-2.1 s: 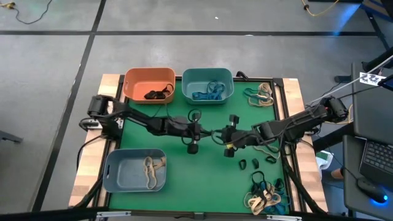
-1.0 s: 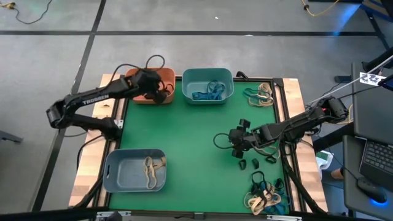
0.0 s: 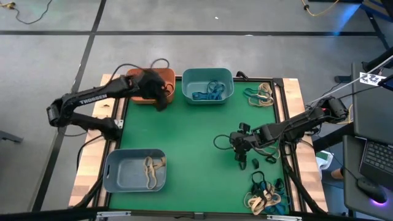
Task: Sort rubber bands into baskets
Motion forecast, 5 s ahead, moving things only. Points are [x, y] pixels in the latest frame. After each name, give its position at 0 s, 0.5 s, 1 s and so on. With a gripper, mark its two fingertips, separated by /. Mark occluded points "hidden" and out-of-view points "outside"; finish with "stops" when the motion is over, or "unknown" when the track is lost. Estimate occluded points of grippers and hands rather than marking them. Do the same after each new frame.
small black rubber band: [243, 165] hidden hidden hidden hidden [219, 142] [212, 128] [207, 129] [206, 129] [205, 127] [203, 125]
robot's left gripper: [165, 92]/[168, 97] [181, 108]/[182, 114] [185, 118]/[186, 124] [192, 123]/[192, 130] [201, 131]/[201, 137] [206, 128]/[206, 135] [206, 127]/[207, 134] [206, 127]/[207, 134] [206, 129]/[206, 134] [204, 125]/[204, 131] [204, 122]/[205, 129]
robot's right gripper: [232, 148]/[233, 141] [240, 163]/[240, 156] [243, 163]/[244, 155] [241, 157]/[241, 157] [229, 135]/[230, 135] [221, 126]/[222, 125] [214, 124]/[215, 123] [209, 125]/[209, 125] stops

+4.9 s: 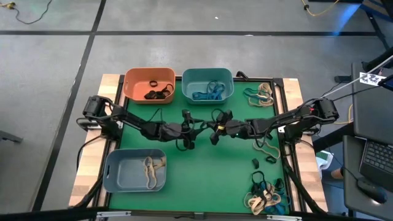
small black rubber band: [203, 125] [204, 125] [204, 126] hidden hidden hidden hidden hidden [160, 95] stops
robot's left gripper: [204, 121]/[204, 129] [204, 126]/[205, 128] [204, 127]/[204, 127] [187, 109]/[187, 109] [160, 85]/[160, 86] [152, 80]/[155, 83] [148, 87]/[152, 91] [165, 95]/[169, 100] [174, 107]/[177, 112] stops
robot's right gripper: [206, 123]/[207, 123] [207, 123]/[207, 123] [207, 128]/[210, 123] [226, 134]/[229, 126] [229, 137]/[232, 129] [228, 134]/[232, 127] [228, 134]/[232, 127] [246, 135]/[250, 128] [260, 135]/[267, 129] [262, 135]/[266, 132] [264, 137]/[266, 135]

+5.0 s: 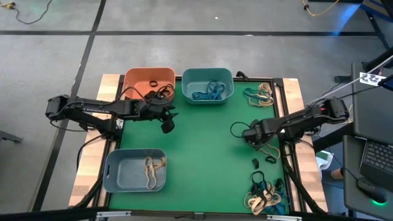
small black rubber band: hidden hidden [213, 129] [205, 130] [203, 133] [203, 134] [198, 127] [184, 112] hidden hidden hidden
robot's left gripper: [176, 109]/[178, 114] [177, 110]/[179, 115] [189, 118]/[191, 124] [201, 124]/[202, 130] [204, 124]/[205, 131] [205, 134]/[205, 134] [201, 127]/[201, 127] [178, 104]/[178, 104] [159, 87]/[160, 87] [151, 90]/[155, 93] [170, 105]/[173, 110]
robot's right gripper: [264, 137]/[266, 135] [238, 129]/[238, 129] [212, 129]/[212, 129] [207, 131]/[207, 131] [203, 136]/[203, 136] [203, 136]/[203, 136] [213, 142]/[213, 136] [217, 142]/[217, 135] stops

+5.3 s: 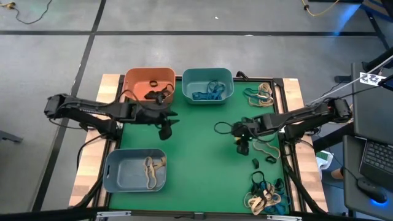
beige rubber band: [266, 149] [266, 149] [266, 149] [263, 149] [243, 149] [224, 149] [218, 146] [216, 142] stops
robot's left gripper: [178, 115]/[179, 121] [178, 117]/[180, 122] [179, 117]/[181, 122] [179, 117]/[181, 122] [180, 116]/[181, 122] [187, 123]/[188, 128] [200, 130]/[201, 136] [209, 135]/[209, 145] [217, 134]/[217, 144] [217, 137]/[217, 142] [216, 139]/[216, 139]
robot's right gripper: [235, 144]/[236, 137] [254, 152]/[257, 146] [257, 153]/[259, 147] [253, 148]/[253, 148] [238, 150]/[238, 150] [220, 149]/[220, 149] [216, 148]/[216, 148] [214, 142]/[214, 142] [214, 141]/[214, 140] [213, 138]/[213, 137] [213, 141]/[213, 138]

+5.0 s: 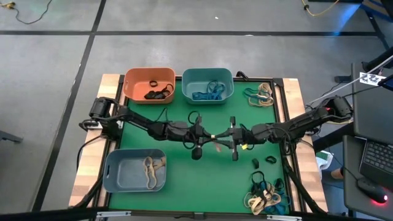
beige rubber band: [216, 142] [192, 144] [163, 148] [151, 158] [148, 165] [146, 169] stops
robot's left gripper: [216, 139]/[216, 139] [194, 141]/[194, 142] [165, 147]/[164, 147] [150, 158]/[149, 159] [143, 161]/[144, 165] [165, 146]/[164, 153] [185, 125]/[185, 132] [195, 129]/[196, 135] stops
robot's right gripper: [213, 141]/[213, 138] [214, 150]/[213, 141] [213, 147]/[213, 139] [213, 147]/[213, 138] [214, 147]/[213, 139] [213, 140]/[214, 131] [217, 127]/[220, 120] [225, 115]/[230, 108] [238, 107]/[243, 102] [246, 104]/[251, 101] [248, 105]/[251, 103]

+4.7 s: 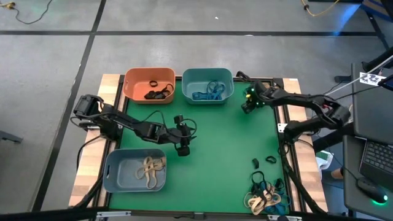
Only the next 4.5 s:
beige rubber band: hidden hidden [233, 122] [224, 126] [216, 132] [212, 131] [214, 135] [210, 136] stops
teal rubber band: [255, 94] [254, 95] [248, 99] [247, 102] stops
robot's left gripper: [195, 130]/[196, 137] [195, 130]/[196, 137] [196, 130]/[197, 137] [198, 129]/[199, 135] [202, 129]/[203, 136] [208, 130]/[209, 137] [211, 130]/[212, 137] [212, 132]/[212, 138] [212, 133]/[212, 139] [212, 135]/[212, 137]
robot's right gripper: [247, 104]/[253, 101] [249, 106]/[249, 106] [237, 119]/[237, 119] [224, 130]/[224, 130] [213, 133]/[213, 132] [212, 135]/[212, 134] [211, 134]/[211, 133] [209, 133]/[209, 132] stops

